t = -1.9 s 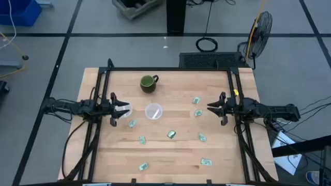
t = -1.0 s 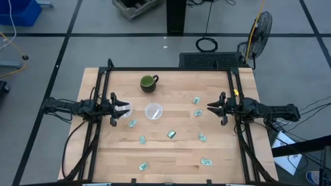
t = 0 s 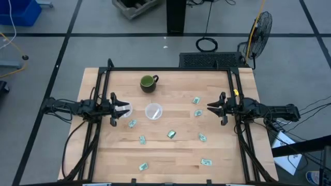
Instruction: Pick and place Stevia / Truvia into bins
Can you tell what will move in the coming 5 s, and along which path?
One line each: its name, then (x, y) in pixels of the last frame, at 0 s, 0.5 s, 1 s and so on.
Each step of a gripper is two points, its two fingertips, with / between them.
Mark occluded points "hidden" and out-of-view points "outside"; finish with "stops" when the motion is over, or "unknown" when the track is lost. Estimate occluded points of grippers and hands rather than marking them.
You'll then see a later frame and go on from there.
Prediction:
robot's left gripper: (129, 104)/(130, 110) (129, 104)/(130, 110) (129, 104)/(130, 110) (129, 104)/(130, 110) (129, 104)/(130, 110) (129, 104)/(130, 110) (129, 104)/(129, 110) (129, 103)/(129, 109) (129, 102)/(129, 106) (125, 94)/(128, 98) (124, 90)/(127, 94)
robot's right gripper: (207, 109)/(207, 106) (207, 109)/(207, 106) (207, 109)/(207, 106) (207, 109)/(207, 106) (207, 109)/(207, 106) (207, 109)/(207, 106) (208, 108)/(208, 105) (211, 105)/(211, 102) (212, 98)/(213, 95) (209, 99)/(210, 96) (201, 101)/(202, 98)

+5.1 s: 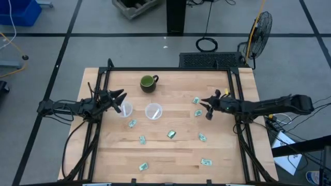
green sweetener packet: (196, 100) (196, 100) (196, 100) (197, 100) (188, 99) (166, 102) (154, 109) (155, 109) (156, 113) stops
robot's left gripper: (124, 90)/(127, 94) (123, 89)/(126, 93) (123, 90)/(126, 93) (123, 90)/(126, 93) (123, 90)/(126, 93) (123, 89)/(126, 93) (124, 90)/(126, 93) (124, 91)/(127, 94) (124, 91)/(127, 94) (128, 96)/(130, 100) (129, 99)/(130, 104)
robot's right gripper: (199, 103)/(200, 100) (195, 103)/(197, 98) (193, 103)/(196, 99) (194, 103)/(196, 101) (191, 100)/(191, 100) (167, 105)/(167, 105) (154, 109)/(154, 109) (156, 111)/(156, 111) (156, 111)/(156, 110) (155, 112)/(155, 109) (167, 113)/(167, 110)

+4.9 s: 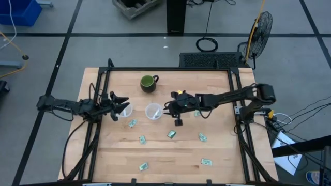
green sweetener packet: (132, 123) (132, 123) (132, 123) (132, 123) (133, 123) (133, 123) (133, 123) (133, 122) (134, 122) (136, 122) (139, 117)
robot's left gripper: (129, 99)/(129, 103) (140, 107)/(141, 114) (137, 127)/(139, 131) (124, 124)/(128, 128) (121, 125)/(126, 126) (125, 125)/(130, 127) (126, 124)/(132, 125) (128, 122)/(133, 124) (129, 122)/(132, 122) (132, 123)/(132, 123) (138, 117)/(138, 117)
robot's right gripper: (164, 113)/(164, 110) (170, 113)/(170, 110) (174, 115)/(173, 112) stops

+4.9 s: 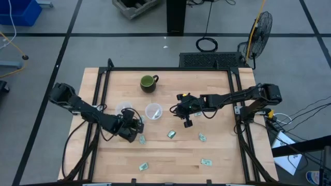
green sweetener packet: (141, 120) (128, 107) (126, 108) (125, 109) (125, 110) hidden hidden hidden hidden hidden hidden
robot's left gripper: (139, 120)/(139, 120) (125, 107)/(125, 107) (120, 111)/(120, 111) (119, 111)/(120, 111) (120, 111)/(122, 111) (130, 102)/(132, 104) (130, 102)/(133, 103) (130, 102)/(133, 103) (130, 100)/(133, 102) stops
robot's right gripper: (173, 115)/(173, 112) (173, 115)/(172, 112) (172, 114)/(171, 111) (172, 114)/(171, 111) (183, 108)/(183, 105) (197, 119)/(197, 115) (197, 116)/(197, 111) (197, 114)/(196, 112) (175, 108)/(175, 108) (155, 115)/(155, 115) (154, 109)/(154, 108)

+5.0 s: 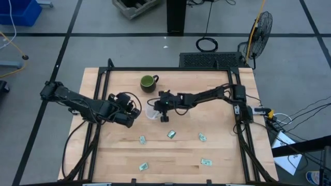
robot's left gripper: (130, 99)/(133, 100) (130, 99)/(133, 100) (136, 110)/(138, 113) (142, 136)/(142, 139) (145, 140)/(145, 143) (144, 138)/(144, 141) (144, 141)/(144, 144) (142, 140)/(143, 143) (142, 136)/(142, 137) (121, 111)/(121, 111) (123, 110)/(124, 110)
robot's right gripper: (154, 109)/(154, 108) (153, 111)/(153, 108) (163, 113)/(163, 110) (175, 112)/(175, 109) (180, 99)/(180, 95) (180, 95)/(181, 91) stops

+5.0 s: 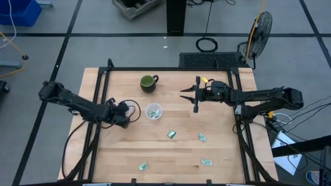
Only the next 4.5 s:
robot's left gripper: (123, 110)/(124, 110) (125, 109)/(126, 112) (132, 106)/(133, 110) (147, 119)/(148, 123) (151, 148)/(150, 153) (150, 159)/(148, 164) (148, 161)/(146, 165) (148, 159)/(148, 160) (133, 130)/(133, 130) (126, 111)/(126, 111)

